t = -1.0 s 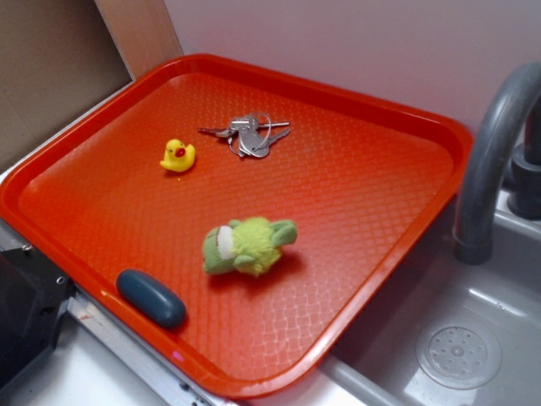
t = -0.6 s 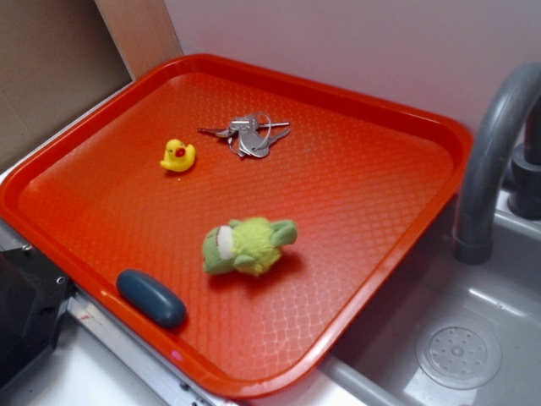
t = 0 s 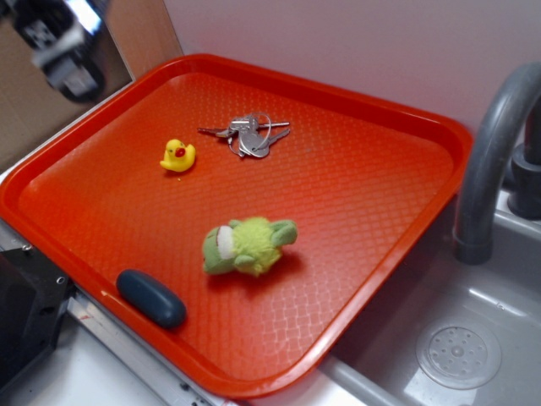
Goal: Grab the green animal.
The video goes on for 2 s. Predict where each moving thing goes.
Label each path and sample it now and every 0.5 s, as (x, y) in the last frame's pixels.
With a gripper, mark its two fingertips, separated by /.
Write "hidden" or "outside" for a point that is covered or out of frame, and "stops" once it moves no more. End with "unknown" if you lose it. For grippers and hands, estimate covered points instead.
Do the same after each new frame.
green plush frog: (248, 246) (248, 246) (248, 246) (228, 210) (208, 174)
robot's right gripper: (100, 25)/(103, 68) (201, 130)/(193, 186) (241, 203)/(234, 263) (251, 231)/(243, 290) (226, 217)/(223, 258)

